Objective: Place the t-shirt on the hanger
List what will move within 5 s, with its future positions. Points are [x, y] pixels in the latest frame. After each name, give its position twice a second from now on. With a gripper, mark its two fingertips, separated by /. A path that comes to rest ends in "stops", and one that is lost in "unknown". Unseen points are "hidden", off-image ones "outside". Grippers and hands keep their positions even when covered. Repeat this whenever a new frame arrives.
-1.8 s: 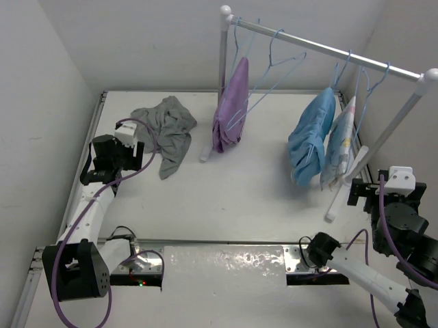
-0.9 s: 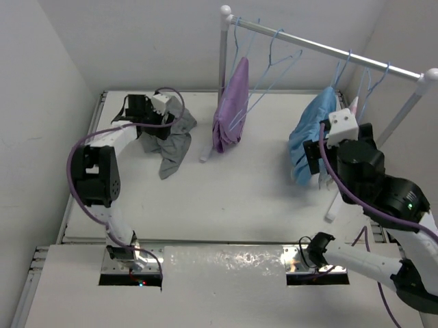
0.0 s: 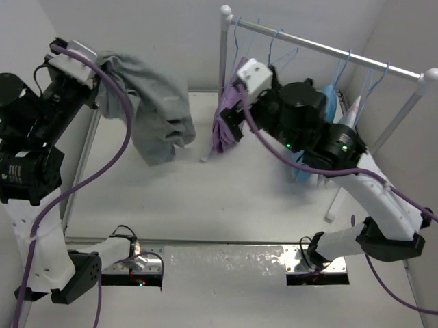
gray t-shirt: [149, 106] [158, 125] [161, 128] [154, 84] [160, 103] [166, 124] [170, 131] [174, 138] [173, 140] [171, 142] [167, 175]
robot's left gripper: [106, 57]/[110, 59] [139, 81]/[141, 82] [131, 68]/[134, 69] [127, 13]/[130, 15] [120, 14]/[124, 16] [140, 59]/[154, 63] [142, 129]/[158, 139] [158, 168]/[168, 177] [156, 179]/[167, 186] [144, 157]/[146, 158] [84, 98]/[87, 100]
robot's right gripper: [224, 113]/[251, 87] [199, 134]/[218, 105] [195, 147]/[213, 117] [185, 169]/[198, 139] [191, 173]/[205, 145] [191, 174]/[205, 146] [195, 193]/[207, 167] [194, 201]/[200, 188] [188, 193]/[196, 180] [202, 186]/[203, 185] [232, 171]/[232, 171]

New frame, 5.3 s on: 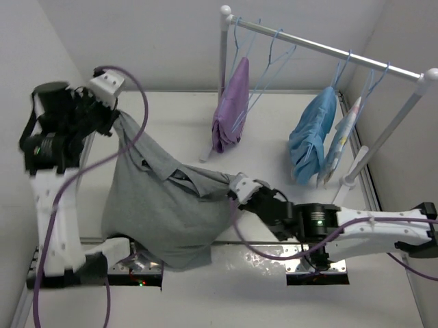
gray t-shirt: [164, 203] [171, 207] [174, 210] [174, 210] [176, 212] [161, 180] [142, 140] [149, 143] [148, 145] [152, 148] [158, 153]
robot's left gripper: [118, 110]/[120, 111] [143, 146]/[145, 147] [137, 160]/[150, 169] [119, 188]/[133, 191] [140, 202]/[141, 203] [112, 114]/[114, 115] [162, 95]/[165, 98] [140, 102]/[158, 115] [129, 154]/[141, 158] [144, 150]/[145, 151] [194, 170]/[194, 190]
robot's right gripper: [243, 180]/[244, 180] [243, 193]/[244, 192] [215, 207]/[222, 190] [158, 198]/[165, 178] [173, 180]/[173, 180] [180, 188]/[181, 188] [201, 190]/[201, 189] [206, 204]/[213, 196] [203, 210]/[212, 198] [211, 211]/[221, 199] [222, 198]/[237, 187]

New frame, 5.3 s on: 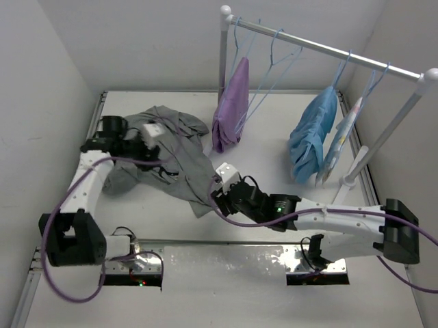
light blue wire hanger: [269, 81] [270, 81] [269, 81] [265, 80] [275, 74] [279, 76] [267, 71] [251, 68] [210, 109] [211, 158] [222, 183]
robot's left gripper: [156, 154]/[163, 164] [134, 166]/[144, 172] [128, 141]/[143, 149] [226, 66]/[242, 90] [249, 97]/[259, 111] [255, 98]/[258, 102] [255, 93]/[257, 95] [229, 86]/[231, 88] [176, 123]/[178, 125] [185, 163]/[185, 165] [195, 181]/[195, 184]
robot's right gripper: [215, 200]/[227, 189] [178, 194]/[188, 183] [199, 223]/[209, 199] [215, 230]/[227, 210] [214, 230]/[227, 210] [217, 230]/[230, 210] [218, 229]/[231, 210] [222, 229]/[233, 208] [220, 234]/[223, 205] [228, 214]/[233, 180] [226, 197]/[238, 167]

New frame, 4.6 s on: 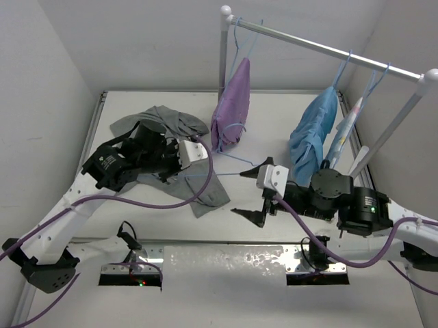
light blue wire hanger: [212, 164] [222, 186] [222, 197] [220, 197] [218, 196] [216, 197] [208, 194] [187, 181] [168, 171] [174, 171] [172, 175]
robot's left gripper: [186, 166]/[186, 168] [196, 184]/[196, 186] [197, 192]/[196, 196] [189, 152]/[198, 180] [144, 124]/[163, 139] [127, 157]/[145, 164] [132, 164]/[134, 165] [134, 157]/[136, 158] [134, 161]/[135, 162] [133, 161]/[135, 161] [139, 163]/[141, 163]
robot's right gripper: [230, 207]/[238, 174] [223, 197]/[234, 169] [220, 192]/[220, 191] [220, 191]/[220, 190] [223, 192]/[224, 191] [219, 193]/[220, 192] [214, 193]/[214, 193] [182, 172]/[182, 172] [176, 162]/[177, 162] [187, 162]/[188, 161] [179, 168]/[180, 168]

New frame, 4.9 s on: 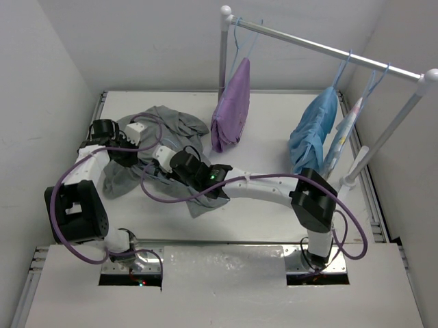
gray t-shirt: [162, 156] [165, 155] [172, 158] [173, 163] stops
light blue wire hanger: [171, 174] [182, 182] [191, 184] [189, 189] [193, 192] [197, 189] [197, 189] [199, 182] [193, 163] [190, 150] [190, 146]
robot's left gripper: [137, 161]/[138, 162] [155, 163]/[156, 164] [178, 161]/[178, 163] [189, 170]/[189, 174] [168, 153]/[178, 170] [154, 171]/[164, 191] [167, 170]/[169, 184] [172, 181]/[172, 183] [169, 172]/[169, 174] [166, 163]/[167, 165] [166, 162]/[167, 164]
robot's right gripper: [180, 167]/[181, 167] [187, 177]/[187, 176] [190, 171]/[190, 170] [187, 177]/[188, 176] [193, 185]/[193, 185] [192, 183]/[192, 182] [191, 184]/[191, 184] [192, 179]/[192, 178] [199, 176]/[216, 155] [229, 174]/[249, 163] [186, 179]/[196, 173]

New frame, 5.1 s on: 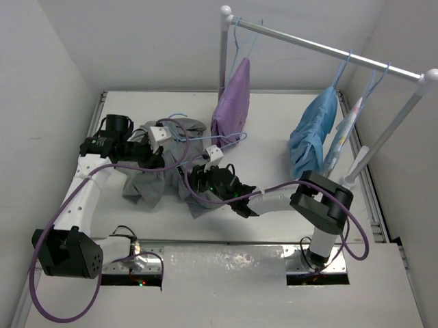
gray t-shirt: [172, 166] [172, 166] [178, 166] [179, 166] [178, 167] [179, 170] [181, 173] [186, 178] [192, 184] stops
light blue wire hanger: [190, 145] [190, 145] [190, 166] [189, 162] [200, 173] [204, 185] [206, 188] [214, 188] [232, 187] [228, 184] [229, 182]
robot's left gripper: [166, 162]/[167, 164] [167, 162]/[168, 164] [163, 179]/[163, 181] [161, 174]/[162, 176] [177, 181]/[177, 183] [184, 190]/[183, 192] [182, 192]/[182, 194] [178, 185]/[177, 191] [168, 176]/[168, 188] [188, 158]/[186, 184] [210, 171]/[210, 183]
robot's right gripper: [185, 175]/[194, 171] [191, 182]/[194, 181] [242, 171]/[243, 171] [241, 164]/[241, 164] [215, 181]/[226, 172] [210, 192]/[217, 176] [199, 191]/[202, 181] [210, 189]/[210, 189] [226, 187]/[227, 187] [219, 182]/[219, 182] [217, 182]/[217, 181]

